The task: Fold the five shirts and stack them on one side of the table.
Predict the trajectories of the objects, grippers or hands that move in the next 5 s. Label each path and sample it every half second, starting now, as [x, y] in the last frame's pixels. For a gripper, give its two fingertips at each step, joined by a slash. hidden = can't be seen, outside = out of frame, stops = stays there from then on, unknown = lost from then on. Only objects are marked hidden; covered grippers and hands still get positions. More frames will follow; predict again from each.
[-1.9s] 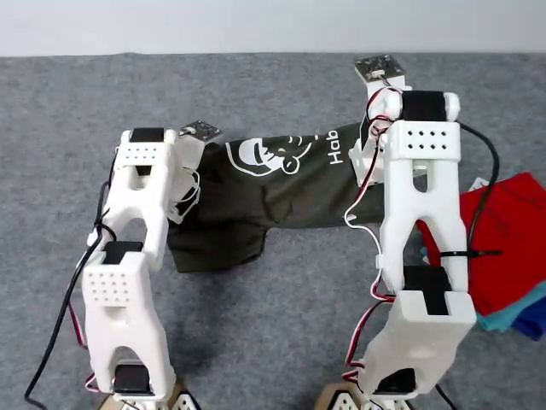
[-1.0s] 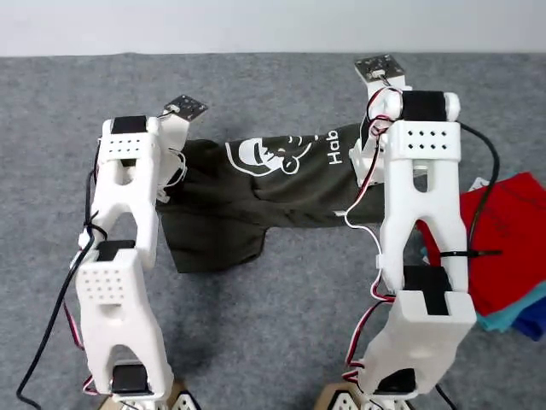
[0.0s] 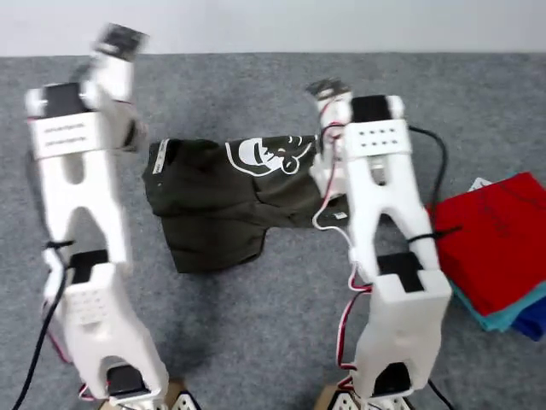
left gripper: [130, 164]/[121, 162] [28, 192]/[19, 194] [17, 200]/[9, 202] outside outside outside outside outside outside outside outside
right gripper: [331, 202]/[340, 200] [296, 217]/[306, 213] [282, 230]/[292, 225] [214, 256]/[224, 242] [202, 270]/[215, 252] [207, 253]/[217, 239] [213, 232]/[220, 223] [215, 228]/[222, 219] [211, 251]/[224, 235] [213, 261]/[226, 244] [218, 263]/[229, 249]

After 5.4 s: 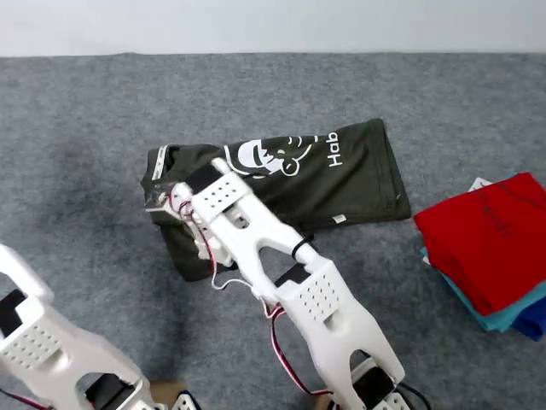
dark olive printed T-shirt: [268, 192] [268, 193] [270, 189] [273, 185] stops
left gripper: outside outside outside outside [40, 223]/[34, 225] [124, 208]/[116, 206] [183, 211]/[177, 206] [200, 238]/[193, 232] [214, 247]/[207, 241] [192, 221]/[185, 215] [176, 197]/[169, 192]
right gripper: [222, 264]/[231, 254] [223, 253]/[229, 246] [227, 231]/[233, 225] [233, 206]/[239, 200] [249, 185]/[257, 179] [281, 169]/[293, 161] [311, 154]/[324, 147] [386, 143]/[400, 141] [415, 158]/[428, 158] stops

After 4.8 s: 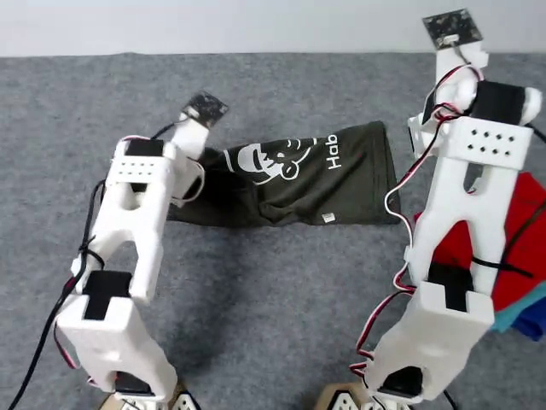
left gripper: [179, 205]/[172, 200] [171, 185]/[165, 181] [179, 177]/[172, 173] [224, 197]/[218, 192] [235, 194]/[229, 189] [145, 174]/[137, 172] [63, 181]/[55, 182] [45, 189]/[36, 190] [49, 190]/[41, 191] [40, 203]/[32, 206] [30, 216]/[22, 220]
right gripper: [417, 158]/[431, 158] [417, 158]/[431, 158] [412, 165]/[426, 165] [410, 186]/[424, 186] [409, 198]/[423, 198] [374, 199]/[388, 196] [339, 210]/[353, 204] [341, 212]/[354, 207] [355, 205]/[367, 202] [357, 194]/[374, 190] [359, 183]/[381, 179]

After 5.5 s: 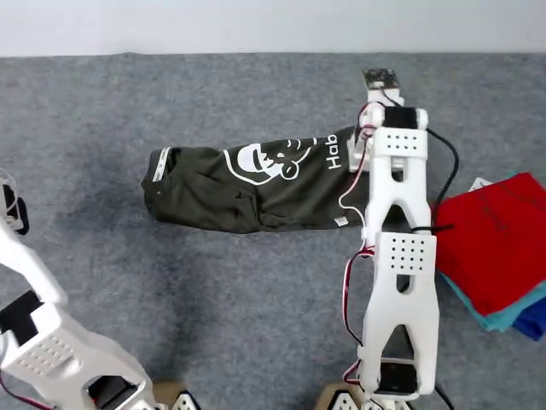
dark olive printed T-shirt: [278, 183] [273, 183] [244, 183] [217, 183] [212, 182] stops
left gripper: [20, 230]/[13, 234] [17, 228]/[10, 232] [19, 216]/[10, 220] [21, 215]/[13, 220] [28, 220]/[20, 225] stops
right gripper: [361, 172]/[388, 168] [353, 175]/[362, 174] [289, 174]/[297, 170] [213, 179]/[220, 172] [171, 204]/[177, 197] [199, 184]/[210, 175] [241, 190]/[250, 183] [204, 210]/[212, 202] [177, 223]/[184, 215] [175, 228]/[182, 220] [204, 223]/[212, 216]

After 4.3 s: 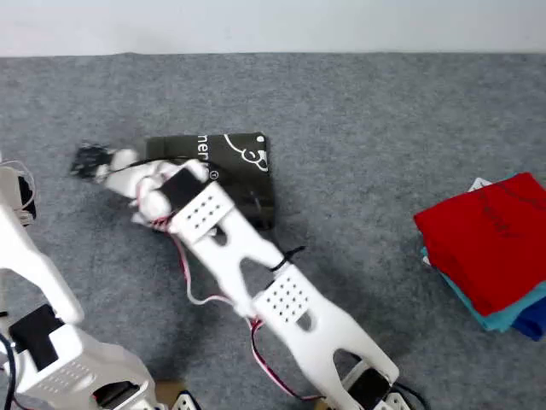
right gripper: [163, 230]/[170, 221] [193, 225]/[200, 217] [222, 220]/[230, 213] [252, 215]/[260, 209] [216, 210]/[224, 203] [193, 210]/[201, 203] [188, 217]/[196, 209] [204, 204]/[214, 197] [218, 200]/[235, 193] [224, 205]/[247, 199] [232, 210]/[241, 207]

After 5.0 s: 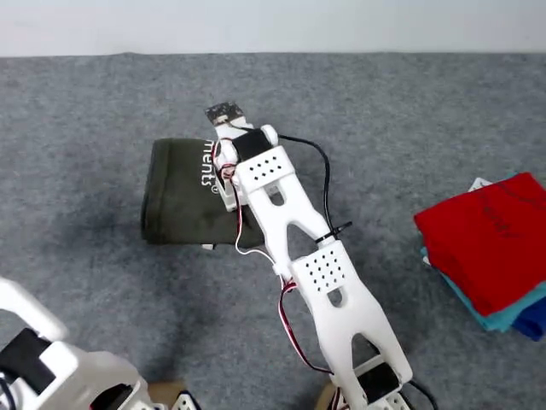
dark olive printed T-shirt: [213, 192] [244, 221] [300, 243] [312, 217] [312, 216] [312, 216] [312, 216] [312, 217] [317, 219] [339, 201] [361, 183]
right gripper: [232, 210]/[241, 207] [265, 223]/[273, 218] [337, 218]/[343, 211] [338, 184]/[344, 176] [332, 159]/[350, 158] [315, 171]/[340, 174] [295, 192]/[326, 199] [297, 199]/[315, 203] [311, 205]/[319, 208] [330, 182]/[339, 185] [350, 160]/[359, 163]

